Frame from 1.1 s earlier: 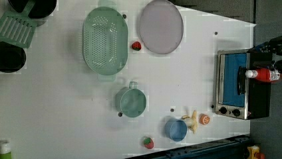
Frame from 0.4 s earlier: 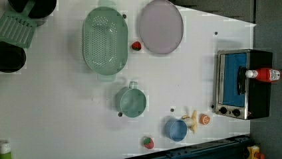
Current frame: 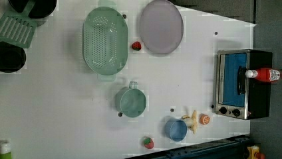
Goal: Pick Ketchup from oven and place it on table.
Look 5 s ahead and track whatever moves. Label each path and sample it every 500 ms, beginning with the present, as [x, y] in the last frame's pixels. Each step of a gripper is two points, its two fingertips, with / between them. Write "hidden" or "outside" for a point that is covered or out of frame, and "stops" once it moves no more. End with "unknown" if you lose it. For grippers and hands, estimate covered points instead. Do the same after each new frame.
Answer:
red ketchup bottle: [264, 75] [264, 75] [264, 75] [265, 76] [265, 77] [266, 78] [276, 81] [278, 80] [247, 79] [221, 81] [203, 84]
black robot gripper: outside [280, 63]/[274, 79] outside outside outside [272, 71]/[272, 86] outside outside [227, 67]/[244, 82] [218, 68]/[233, 82] [205, 68]/[217, 83]

